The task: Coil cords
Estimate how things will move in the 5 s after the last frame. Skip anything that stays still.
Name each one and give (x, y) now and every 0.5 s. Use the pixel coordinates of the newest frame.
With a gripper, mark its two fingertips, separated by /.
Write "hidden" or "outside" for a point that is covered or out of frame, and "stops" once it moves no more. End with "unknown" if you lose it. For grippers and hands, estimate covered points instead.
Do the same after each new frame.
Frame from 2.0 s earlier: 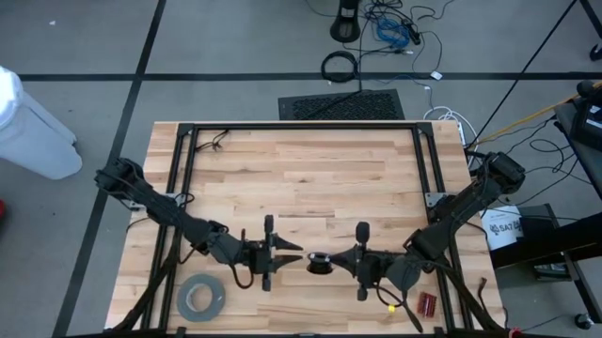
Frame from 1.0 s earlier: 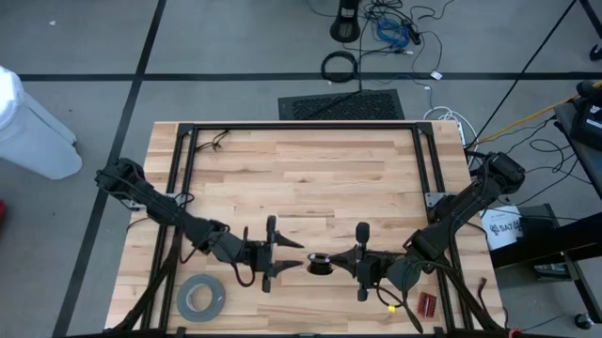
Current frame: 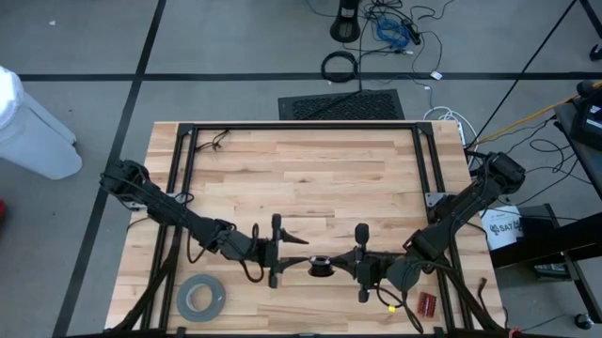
robot's left gripper: (309, 243)/(308, 258) (305, 252)/(303, 268) (308, 246)/(307, 262) (309, 249)/(308, 261) (313, 250)/(312, 260) (312, 255)/(312, 255) (312, 255)/(312, 255) (304, 262)/(304, 262) stops
robot's right gripper: (329, 260)/(329, 260) (329, 259)/(329, 259) (328, 258)/(328, 258) (327, 257)/(327, 257) (326, 257)/(326, 257) (326, 257)/(326, 257) (331, 254)/(331, 249) (337, 275)/(336, 266) (328, 273)/(328, 265) (326, 275)/(325, 267) (326, 278)/(325, 270)

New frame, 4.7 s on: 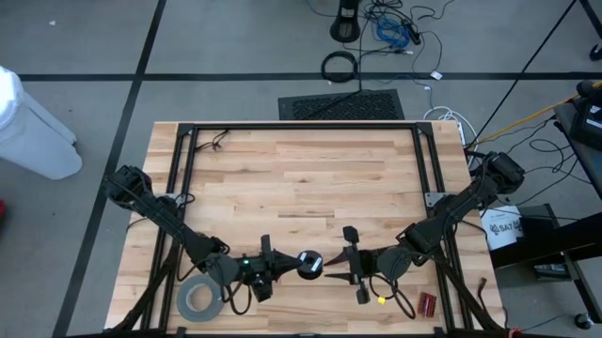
black wire spool: (309, 265) (309, 265) (309, 265) (310, 255) (312, 240) (314, 230) (312, 233) (302, 245) (299, 262) (296, 271) (284, 261)
thin wire: (312, 268) (312, 268) (311, 268) (308, 262) (305, 253) (301, 247) (299, 245) (302, 246) (312, 249) (318, 255) (317, 260)
robot's left gripper: (302, 263)/(302, 263) (302, 263)/(302, 263) (302, 264)/(302, 264) (301, 256)/(301, 256) (302, 240)/(302, 240) (305, 222)/(305, 222) (302, 235)/(302, 235) (290, 244)/(290, 244) (287, 260)/(287, 260) (288, 271)/(288, 271) (273, 254)/(273, 254)
robot's right gripper: (326, 275)/(324, 267) (324, 274)/(323, 267) (321, 273)/(320, 271) (319, 272)/(319, 272) (316, 264)/(316, 264) (304, 254)/(304, 254) (305, 249)/(305, 249) (312, 245)/(312, 245) (321, 246)/(321, 246) (333, 249)/(333, 249) (342, 256)/(342, 256)

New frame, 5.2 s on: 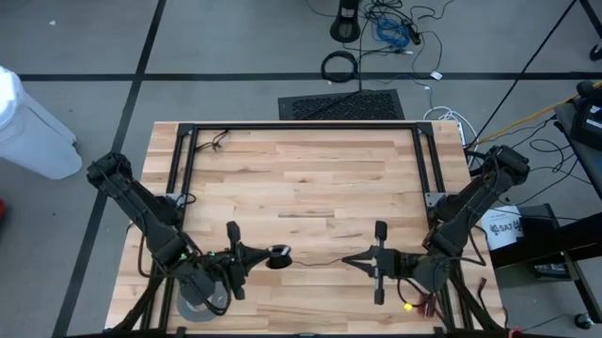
black wire spool: (279, 256) (282, 232) (288, 210) (289, 220) (289, 230) (288, 236) (286, 240) (285, 244) stops
thin wire: (316, 264) (314, 254) (305, 251) (300, 245) (295, 239) (294, 242) (297, 252) (299, 253) stops
robot's left gripper: (271, 251)/(271, 252) (276, 228)/(276, 228) (280, 208)/(280, 208) (282, 216)/(283, 216) (280, 229)/(280, 229) (278, 240)/(278, 241) stops
robot's right gripper: (343, 260)/(343, 260) (344, 263)/(344, 263) (330, 271)/(330, 271) (315, 269)/(315, 269) (317, 257)/(317, 257) (321, 249)/(321, 249) (329, 244)/(330, 243) (308, 252)/(309, 242) (304, 253)/(305, 241) (306, 259)/(306, 257) (307, 265)/(307, 259)

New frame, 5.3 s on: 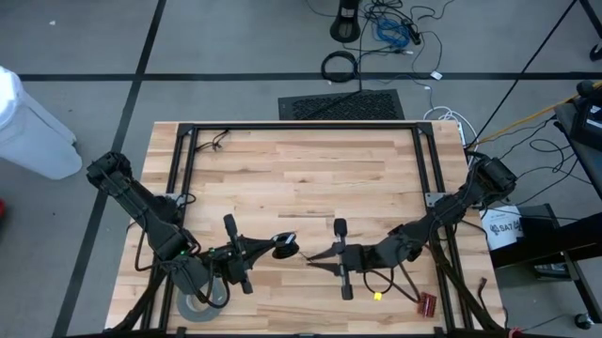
black wire spool: (285, 245) (288, 240) (288, 254) (280, 257) (273, 256) (273, 261) (275, 259) (278, 257) (280, 256) stops
thin wire: (303, 256) (295, 257) (289, 250) (294, 251) (294, 251) (297, 267) (297, 274) (299, 275) (301, 272) (300, 270) (286, 273)
robot's left gripper: (276, 243)/(276, 243) (279, 234)/(279, 234) (278, 249)/(278, 250) (269, 253)/(269, 253) (261, 254)/(261, 254) (263, 257)/(263, 257) (266, 254)/(266, 254) (268, 252)/(268, 252) (273, 251)/(273, 251) stops
robot's right gripper: (307, 263)/(307, 261) (302, 261)/(302, 261) (292, 260)/(292, 260) (298, 258)/(298, 258) (301, 259)/(302, 257) (296, 266)/(297, 257) (300, 276)/(300, 267) (302, 280)/(301, 270) (302, 279)/(301, 271) (302, 274)/(302, 274) (287, 281)/(287, 281)

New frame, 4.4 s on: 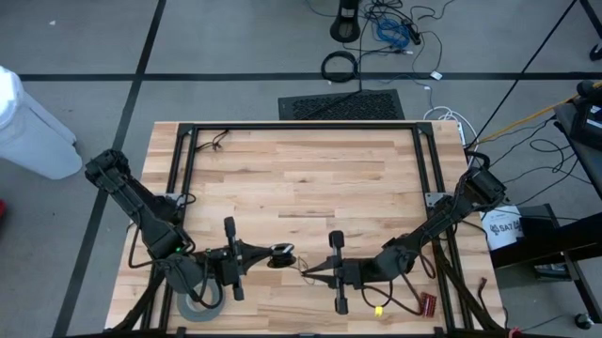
black wire spool: (282, 255) (283, 253) (278, 253) (271, 254) (264, 257) (264, 263) (267, 265) (268, 266) (269, 265) (269, 265) (271, 260)
thin wire: (303, 269) (289, 273) (287, 269) (292, 262) (294, 262) (289, 265) stops
robot's left gripper: (273, 251)/(273, 251) (275, 245)/(275, 246) (272, 252)/(272, 252) (261, 252)/(261, 252) (252, 254)/(253, 254) (254, 256)/(254, 256) (259, 260)/(259, 260) (261, 258)/(261, 258) (262, 258)/(262, 258) (262, 260)/(262, 260) (263, 254)/(263, 254)
robot's right gripper: (302, 274)/(302, 274) (290, 280)/(290, 280) (286, 272)/(286, 272) (293, 263)/(293, 263) (303, 262)/(303, 262) (306, 279)/(306, 275) (287, 273)/(288, 260) (281, 271)/(280, 258) (277, 274)/(276, 266) (281, 276)/(280, 276) (290, 275)/(290, 275)

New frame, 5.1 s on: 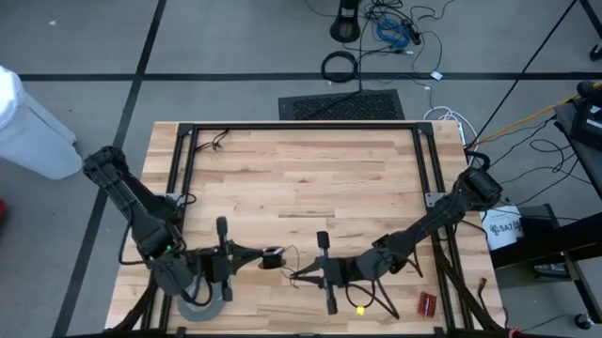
black wire spool: (272, 258) (281, 249) (285, 248) (276, 258) (270, 262) (268, 264) (272, 266) (274, 268) (274, 269) (275, 266) (276, 263)
robot's left gripper: (264, 252)/(264, 252) (276, 239)/(276, 239) (274, 244)/(274, 244) (263, 254)/(263, 254) (258, 261)/(258, 261) (258, 262)/(258, 262) (260, 260)/(260, 260) (264, 264)/(264, 264) (264, 264)/(264, 264) (264, 264)/(264, 264) (268, 251)/(268, 251)
robot's right gripper: (290, 276)/(290, 276) (286, 278)/(286, 278) (285, 269)/(285, 269) (291, 264)/(291, 264) (295, 259)/(295, 259) (301, 261)/(301, 255) (305, 277)/(305, 266) (291, 276)/(291, 259) (283, 275)/(283, 264) (290, 270)/(290, 270) (297, 273)/(297, 273)

